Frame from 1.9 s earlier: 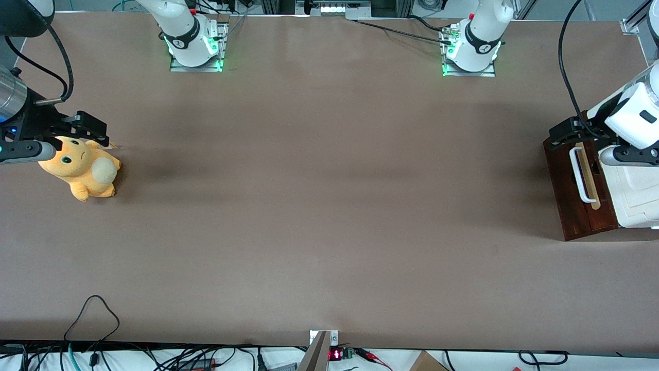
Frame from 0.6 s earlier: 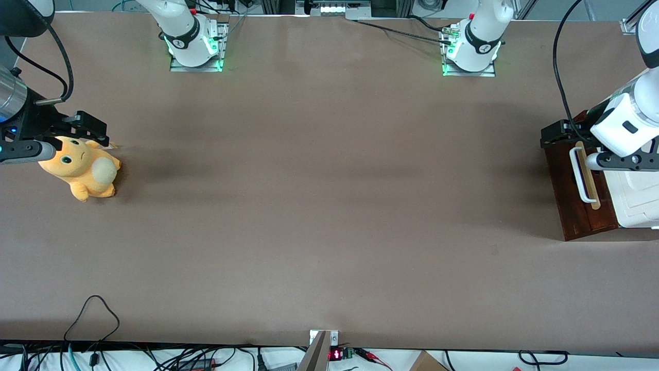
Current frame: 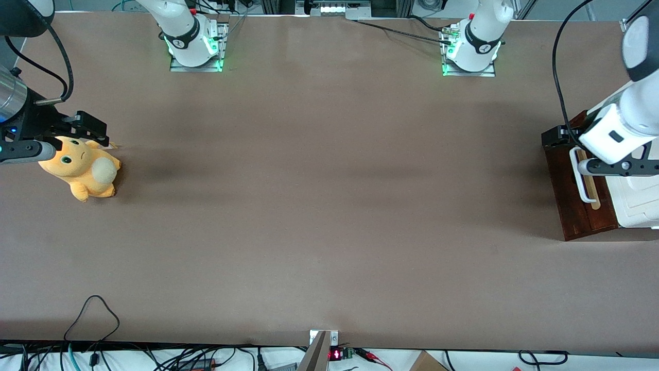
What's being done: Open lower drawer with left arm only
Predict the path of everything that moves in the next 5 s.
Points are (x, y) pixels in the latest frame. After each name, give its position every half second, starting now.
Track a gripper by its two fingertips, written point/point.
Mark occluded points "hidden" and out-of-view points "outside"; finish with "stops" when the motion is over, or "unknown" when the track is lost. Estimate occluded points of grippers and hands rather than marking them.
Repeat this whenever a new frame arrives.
gripper: (546, 147)/(588, 147) (544, 156)/(587, 149) (534, 159)/(566, 148) (546, 171)/(571, 161) (564, 175)/(589, 166) (565, 174)/(587, 164) (564, 172)/(583, 161) (563, 173)/(582, 164) (565, 175)/(586, 168) (575, 174)/(588, 170) (578, 173)/(589, 170)

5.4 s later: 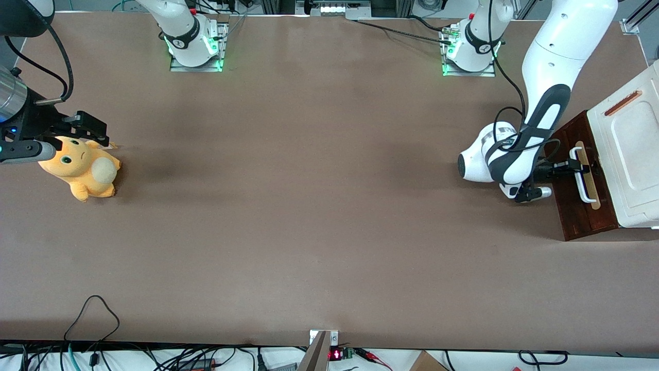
dark wooden drawer with white handle: (615, 173) (615, 173) (615, 173) (607, 174) (600, 175) (592, 176) (584, 176) stops
gripper: (581, 172)/(590, 169) (584, 172)/(589, 170) (585, 172)/(589, 170) (580, 173)/(585, 171) (568, 175)/(573, 173) (559, 176)/(564, 174) (551, 176)/(555, 175) (535, 186)/(549, 181) (515, 189)/(544, 181) (519, 178)/(559, 173) (535, 156)/(577, 153)

